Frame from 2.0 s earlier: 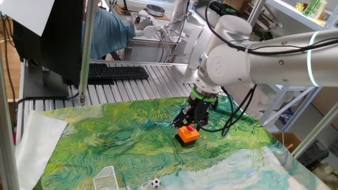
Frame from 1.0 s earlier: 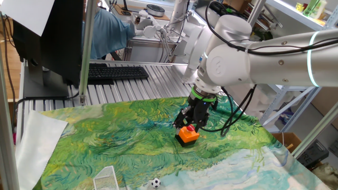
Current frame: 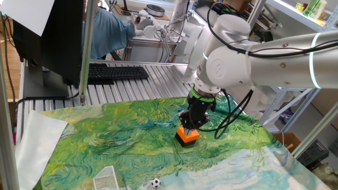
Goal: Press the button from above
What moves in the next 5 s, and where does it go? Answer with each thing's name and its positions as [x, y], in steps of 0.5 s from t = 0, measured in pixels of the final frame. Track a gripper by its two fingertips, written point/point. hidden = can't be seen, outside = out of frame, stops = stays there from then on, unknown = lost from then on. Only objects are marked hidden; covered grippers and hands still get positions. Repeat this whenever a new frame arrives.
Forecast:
gripper: [185, 134]/[186, 134] [186, 130]/[186, 130] [189, 125]/[189, 125] [192, 120]/[192, 120] [195, 115]/[195, 115] [198, 116]/[198, 116] [198, 115]/[198, 115] [199, 117]/[199, 117] [198, 119]/[198, 119] [195, 122]/[195, 122] [193, 124]/[193, 124]

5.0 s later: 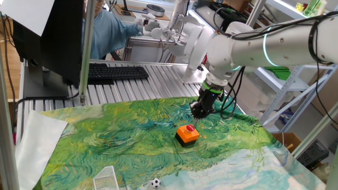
gripper: [194, 123]/[194, 123] [192, 126]/[192, 126] [191, 127]/[191, 127] [192, 127]/[192, 127] [193, 123]/[193, 123] [196, 119]/[196, 119] [197, 119]/[197, 119] stops

